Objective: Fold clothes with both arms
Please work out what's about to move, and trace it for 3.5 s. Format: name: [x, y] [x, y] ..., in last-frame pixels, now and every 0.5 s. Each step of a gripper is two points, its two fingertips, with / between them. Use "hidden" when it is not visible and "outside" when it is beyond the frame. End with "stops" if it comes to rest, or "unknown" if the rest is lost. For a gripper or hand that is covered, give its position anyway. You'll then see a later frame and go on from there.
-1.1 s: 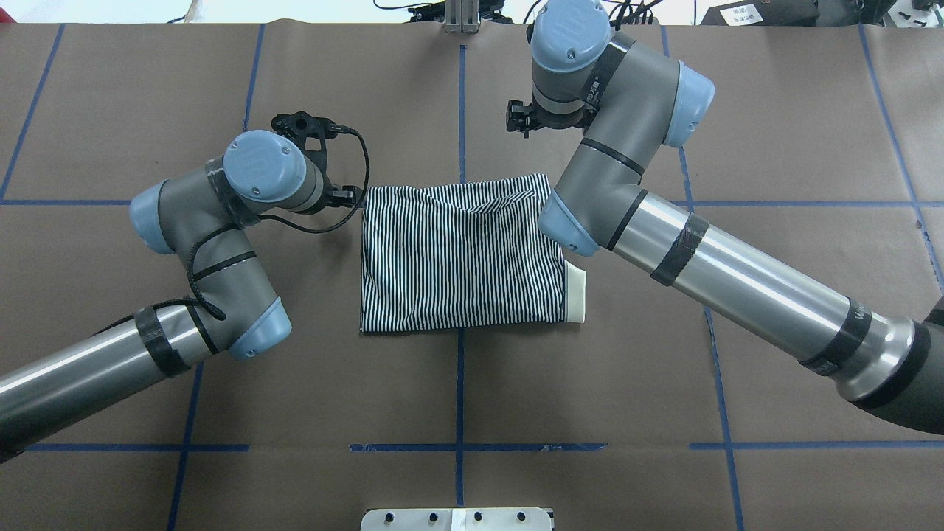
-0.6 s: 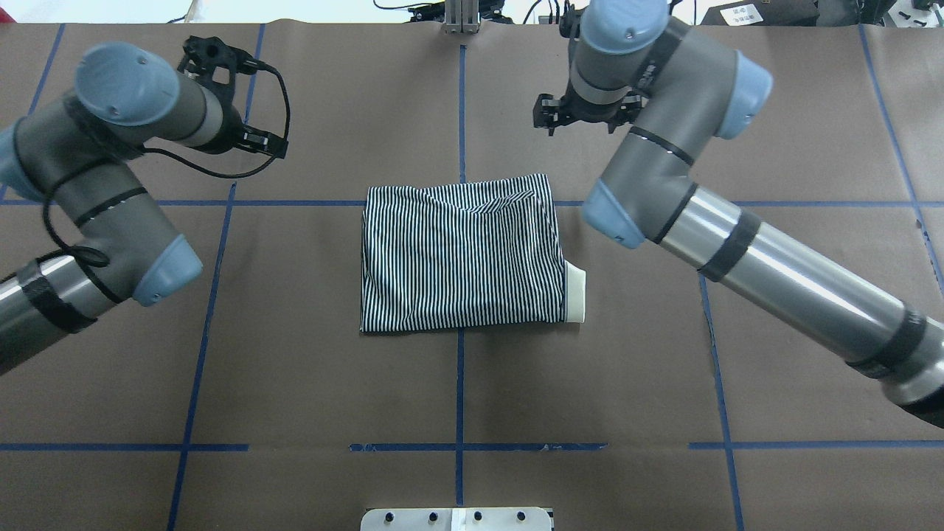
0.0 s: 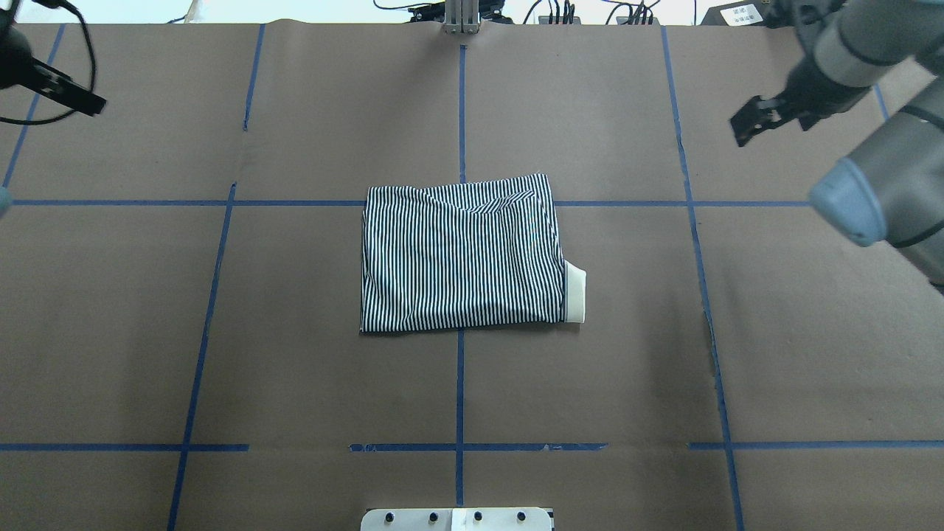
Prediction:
robot's left gripper: [36, 70]/[95, 104] outside outside outside stops
robot's right gripper: [745, 143]/[804, 128] outside outside outside stops

